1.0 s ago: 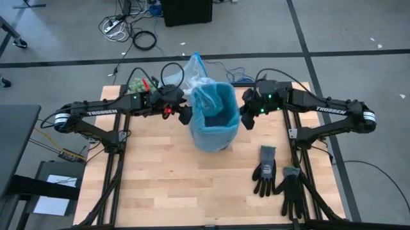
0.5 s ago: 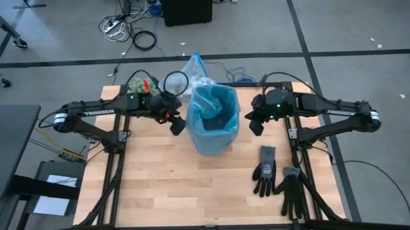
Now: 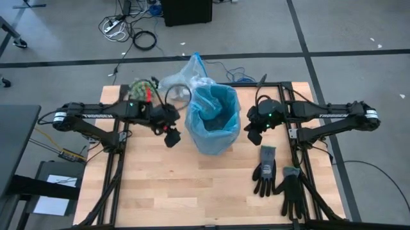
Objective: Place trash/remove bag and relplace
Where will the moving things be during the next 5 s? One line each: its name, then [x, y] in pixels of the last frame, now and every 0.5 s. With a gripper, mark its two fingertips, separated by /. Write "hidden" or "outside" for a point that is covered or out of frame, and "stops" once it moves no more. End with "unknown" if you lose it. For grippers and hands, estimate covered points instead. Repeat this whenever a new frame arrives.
robot's left gripper: [176, 124]/[180, 133] [189, 129]/[194, 137] [188, 132]/[193, 140] [186, 134]/[191, 141] [189, 138]/[193, 147] [183, 125]/[187, 134] [163, 105]/[167, 116] [144, 100]/[147, 110] [144, 97]/[151, 107] [149, 106]/[153, 117] [157, 117]/[160, 127]
robot's right gripper: [244, 129]/[244, 129] [237, 130]/[237, 130] [229, 136]/[229, 136] [228, 140]/[228, 140] [240, 139]/[240, 139] [249, 127]/[250, 125] [268, 112]/[268, 112] [284, 111]/[284, 111] [288, 112]/[288, 112] [279, 118]/[279, 118] [266, 125]/[266, 125]

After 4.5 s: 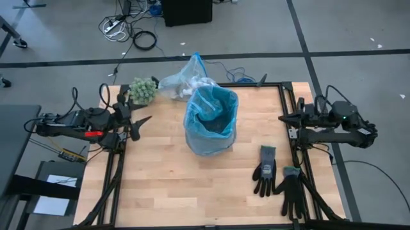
robot's left gripper: [149, 106]/[153, 117] [157, 117]/[160, 127] [162, 124]/[164, 133] [161, 124]/[163, 134] [159, 124]/[161, 134] [161, 131]/[161, 141] stops
robot's right gripper: [279, 118]/[279, 118] [266, 125]/[266, 125] [265, 124]/[265, 124] [261, 125]/[261, 125] [254, 127]/[254, 127] [254, 134]/[254, 134] stops

